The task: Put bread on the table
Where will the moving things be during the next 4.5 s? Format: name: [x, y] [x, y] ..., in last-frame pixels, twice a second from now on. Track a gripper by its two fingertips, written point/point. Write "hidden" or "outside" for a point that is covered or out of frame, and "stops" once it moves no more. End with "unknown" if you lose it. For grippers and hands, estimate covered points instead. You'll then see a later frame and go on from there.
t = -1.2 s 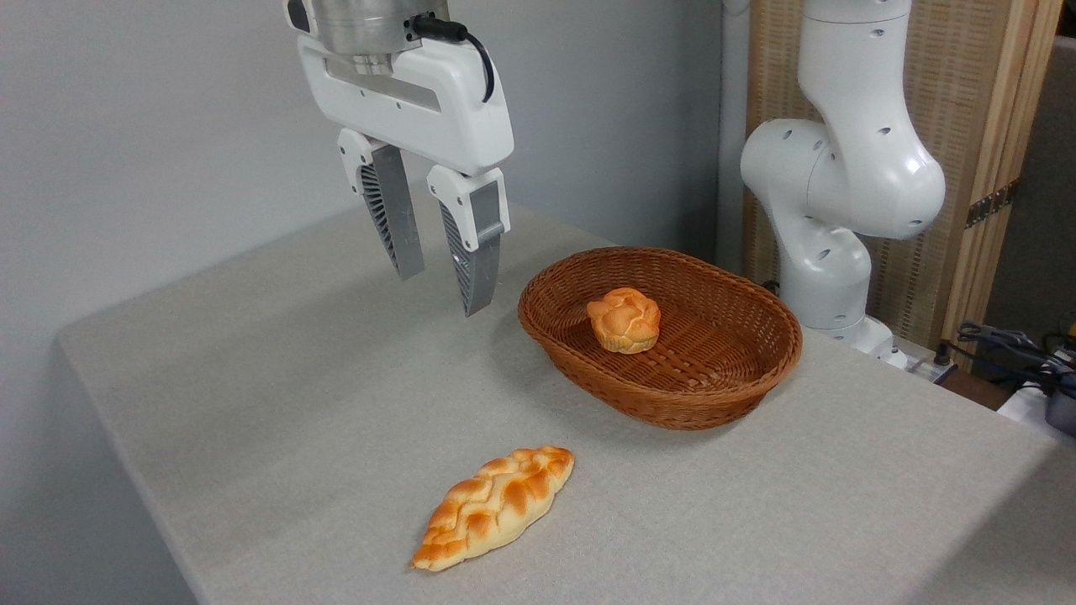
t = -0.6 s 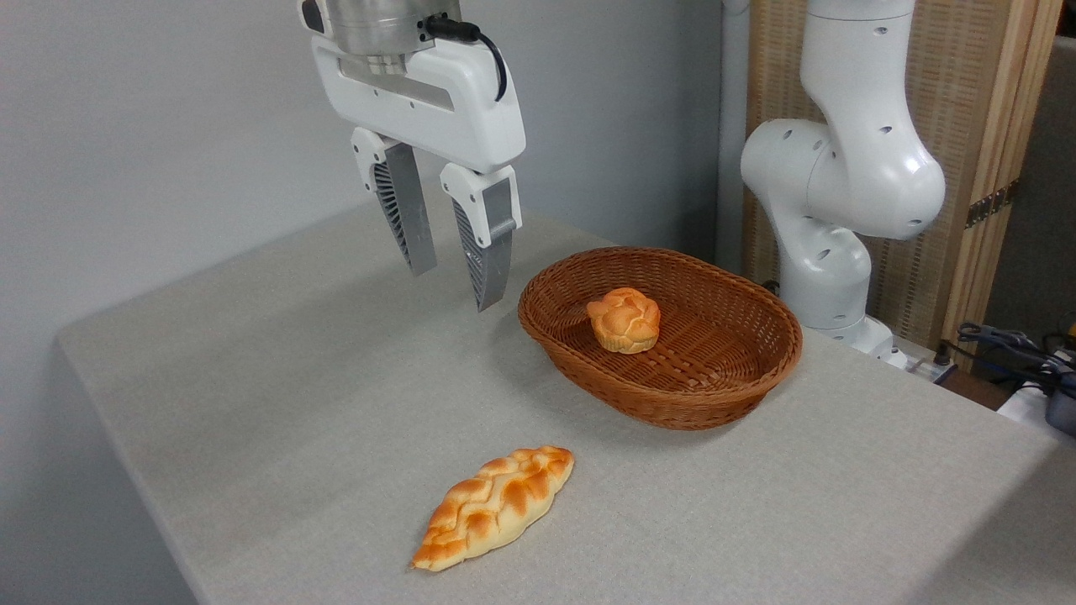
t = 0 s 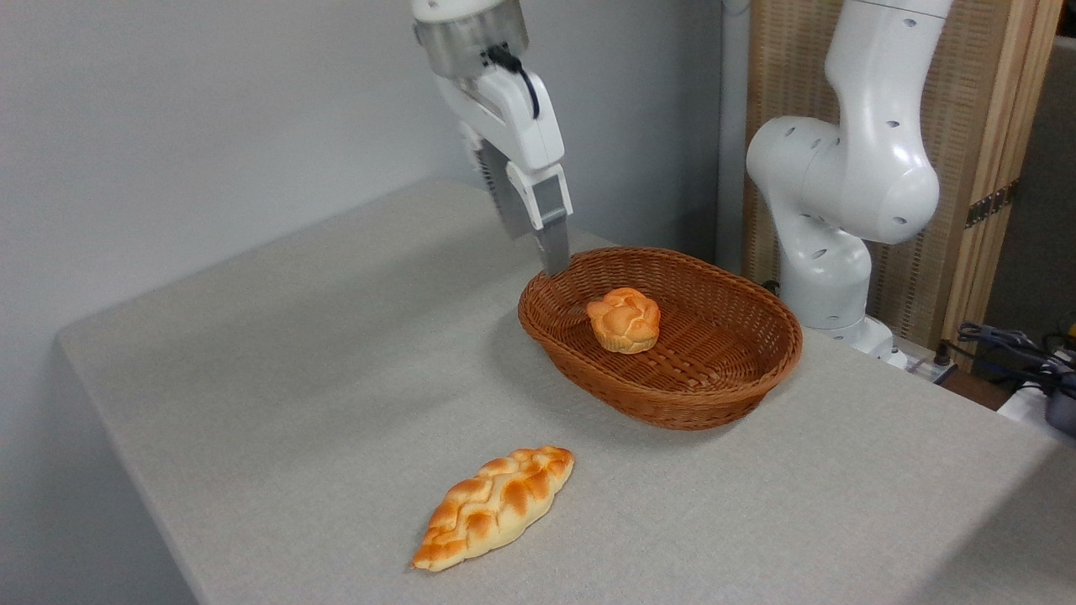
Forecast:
round orange bread roll: [624, 319] [632, 321] [629, 309] [632, 314] [634, 311] [539, 279] [458, 328] [411, 378] [408, 399] [405, 415]
robot gripper: [557, 271]/[519, 234] [657, 331]/[629, 297] [652, 346]/[625, 313] [649, 338]/[634, 320] [646, 328]/[635, 316] [549, 296]/[543, 284] [470, 349]/[464, 336] [429, 383]/[414, 365] [438, 357]/[402, 326] [446, 336]/[392, 296]

